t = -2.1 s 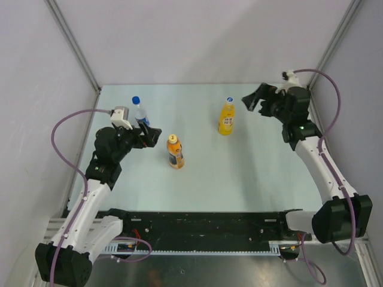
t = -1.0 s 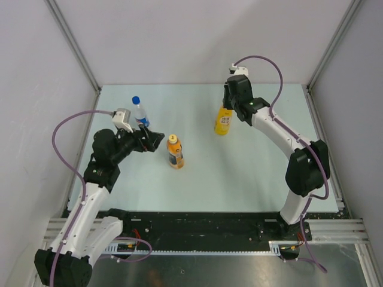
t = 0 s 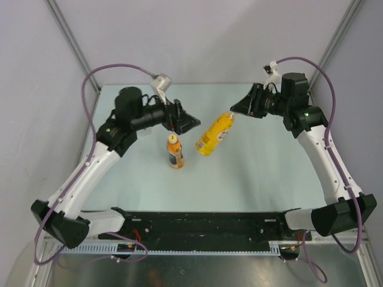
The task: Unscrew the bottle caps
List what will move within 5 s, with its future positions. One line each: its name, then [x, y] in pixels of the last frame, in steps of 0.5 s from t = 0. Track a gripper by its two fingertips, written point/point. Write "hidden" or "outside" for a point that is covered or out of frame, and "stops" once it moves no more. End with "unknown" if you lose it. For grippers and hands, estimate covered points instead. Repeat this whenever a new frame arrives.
yellow juice bottle: [216, 133] [223, 137] [221, 139] [224, 138] [225, 139] [222, 138] [216, 135] [214, 137] stops
white bottle cap with blue top: [233, 111] [239, 115] [238, 117] [238, 116] [240, 118] [236, 118] [229, 114] [226, 118] stops
robot's left gripper: [186, 112]/[200, 121] [208, 142]/[220, 156] [206, 142]/[221, 155] [209, 151]/[219, 161] [210, 153]/[220, 163] [205, 154]/[215, 164] [199, 150]/[211, 159] [194, 154]/[207, 163] stops
robot's right gripper: [233, 109]/[237, 109] [238, 114]/[241, 115] [236, 115]/[239, 116] [237, 114]/[240, 116] [239, 112]/[251, 115] [256, 98]/[271, 104] [238, 106]/[254, 113] [221, 110]/[238, 116] [220, 112]/[234, 118] [220, 113]/[229, 118] [219, 112]/[228, 116]

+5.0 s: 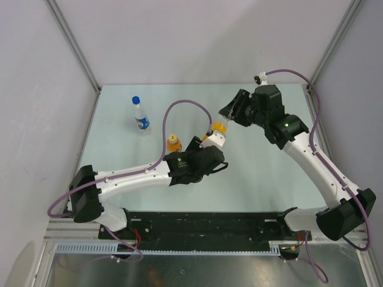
yellow juice bottle: [212, 136] [214, 135] [215, 133] [217, 132] [220, 132] [227, 135] [231, 144] [233, 159] [231, 168] [228, 166] [228, 161]
white bottle cap with blue top: [227, 117] [227, 115] [228, 113] [229, 113] [233, 113] [241, 114] [245, 120] [247, 131] [249, 138] [249, 136] [248, 130]
robot's left gripper: [193, 152]/[207, 160] [195, 150]/[209, 158] [196, 149]/[210, 157] [195, 148]/[209, 156] [200, 149]/[215, 157] [209, 152]/[223, 162] [217, 159]/[229, 172] [229, 179]/[232, 193] [228, 188]/[227, 203] [222, 183]/[221, 198] [225, 177]/[225, 192]
robot's right gripper: [220, 112]/[228, 115] [224, 109]/[230, 112] [221, 105]/[231, 111] [226, 107]/[230, 109] [231, 106]/[235, 108] [238, 107]/[242, 108] [242, 112]/[245, 111] [242, 126]/[243, 122] [243, 140]/[243, 133] [243, 138]/[243, 131] [243, 129]/[244, 120]

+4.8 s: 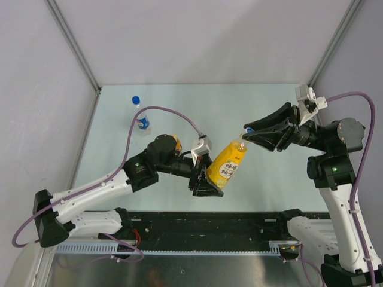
yellow juice bottle: [228, 163] [229, 158] [234, 154] [235, 151] [226, 137] [215, 129] [213, 128] [213, 128] [216, 133] [221, 140] [221, 143]
white bottle cap with blue top: [248, 132] [248, 126] hidden hidden [240, 110] [227, 108] [220, 153] [194, 175] [185, 176] stops
robot's left gripper: [224, 180]/[224, 194] [227, 174]/[228, 189] [231, 168]/[232, 183] [231, 165]/[234, 180] [221, 152]/[228, 166] [203, 144]/[216, 156] [199, 142]/[212, 153] [200, 143]/[214, 153] [202, 145]/[215, 156] [207, 153]/[218, 165] [208, 155]/[219, 167]
robot's right gripper: [243, 131]/[244, 125] [240, 126]/[244, 110] [242, 120]/[245, 104] [246, 118]/[250, 103] [248, 109]/[254, 100] [241, 101]/[248, 100] [234, 99]/[244, 101] [235, 99]/[245, 101] [236, 107]/[247, 108] [241, 117]/[253, 115] [234, 117]/[246, 116]

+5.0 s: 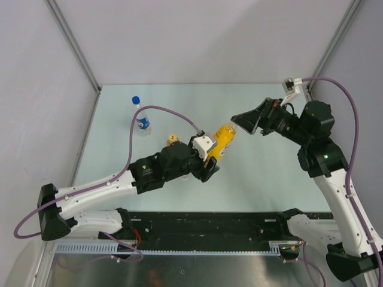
yellow juice bottle: [221, 143] [224, 145] [226, 144] [226, 142] [225, 142] [227, 144] [233, 148] [236, 150] [233, 145] [235, 137] [235, 141]
robot's left gripper: [208, 155]/[219, 167] [210, 157]/[220, 170] [211, 155]/[222, 168] [211, 153]/[222, 165] [211, 153]/[222, 165] [206, 144]/[221, 160] [182, 123]/[199, 134] [163, 126]/[180, 133] [160, 129]/[177, 137] [159, 134]/[176, 142] [153, 134]/[172, 141]
robot's right gripper: [233, 117]/[245, 116] [227, 114]/[235, 114] [225, 114]/[231, 114] [227, 115]/[232, 115] [228, 116]/[232, 116] [233, 118]/[238, 117] [241, 122]/[246, 121] [233, 127]/[240, 126] [230, 122]/[237, 121] [233, 114]/[240, 114] [234, 120]/[241, 120]

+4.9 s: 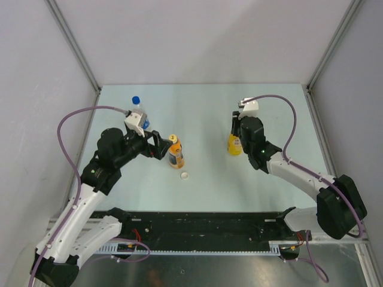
orange bottle with dark blue label: [175, 152] [175, 152] [175, 152] [175, 152] [175, 152] [175, 152] [174, 153] [180, 143] [208, 125] [216, 133] [213, 139]
robot's left gripper: [153, 134]/[172, 141] [154, 134]/[172, 142] [154, 134]/[172, 142] [146, 134]/[165, 139] [136, 133]/[157, 136] [136, 133]/[157, 136] [135, 133]/[157, 136] [138, 133]/[159, 137] [155, 137]/[173, 145] [183, 137]/[192, 152] [198, 140]/[207, 156]
robot's right gripper: [234, 119]/[241, 118] [231, 125]/[244, 124] [226, 121]/[247, 119] [206, 124]/[225, 117] [178, 141]/[194, 131] [161, 142]/[174, 132] [168, 139]/[173, 136] [174, 129]/[179, 127] [217, 99]/[222, 99] [228, 107]/[231, 107] [222, 113]/[224, 113]

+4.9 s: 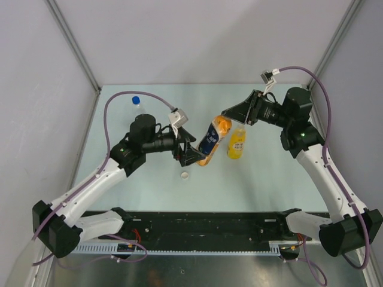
orange bottle with dark blue label: [214, 139] [212, 139] [211, 139] [209, 138] [204, 136] [196, 134] [189, 132] [187, 134] [187, 135] [187, 136] [190, 137]
robot's left gripper: [197, 140]/[205, 156] [204, 144]/[212, 159] [208, 148]/[212, 156] [204, 149]/[209, 157] [197, 147]/[204, 155] [183, 147]/[193, 154] [174, 146]/[185, 152] [170, 146]/[181, 151] [172, 146]/[183, 151] [172, 147]/[183, 152] [175, 148]/[186, 153]
robot's right gripper: [223, 112]/[225, 112] [221, 113]/[223, 113] [221, 113]/[223, 112] [228, 108]/[237, 105] [229, 106]/[241, 105] [211, 111]/[225, 110] [204, 111]/[219, 113] [198, 114]/[208, 116] [197, 115]/[203, 117] [198, 114]/[203, 116] [202, 116]/[206, 117]

